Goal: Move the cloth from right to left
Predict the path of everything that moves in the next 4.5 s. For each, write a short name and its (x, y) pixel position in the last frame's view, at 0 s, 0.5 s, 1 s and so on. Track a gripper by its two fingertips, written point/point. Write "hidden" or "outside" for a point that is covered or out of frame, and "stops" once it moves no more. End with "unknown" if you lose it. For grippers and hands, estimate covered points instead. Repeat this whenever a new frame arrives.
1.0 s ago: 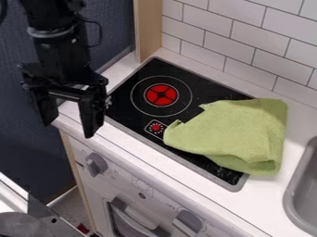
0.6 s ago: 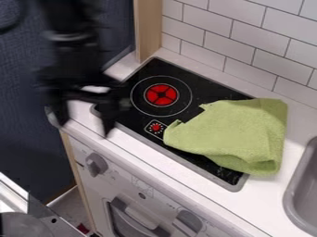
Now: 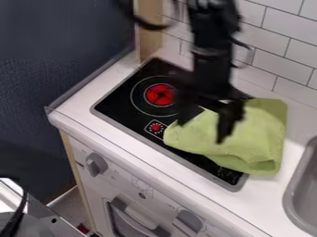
green cloth: (236, 135) (236, 135) (232, 137) (200, 123) (168, 110) (136, 97) (117, 86) (120, 100) (121, 102) (121, 102)
black robot gripper: (183, 124)/(220, 142) (215, 146)/(248, 164) (212, 156)/(240, 175) (175, 133)/(202, 151) (137, 109)/(164, 128) (100, 86)/(126, 104) (85, 58)/(109, 78) (93, 34)/(123, 52) (116, 27)/(150, 43) (184, 48)/(219, 65)

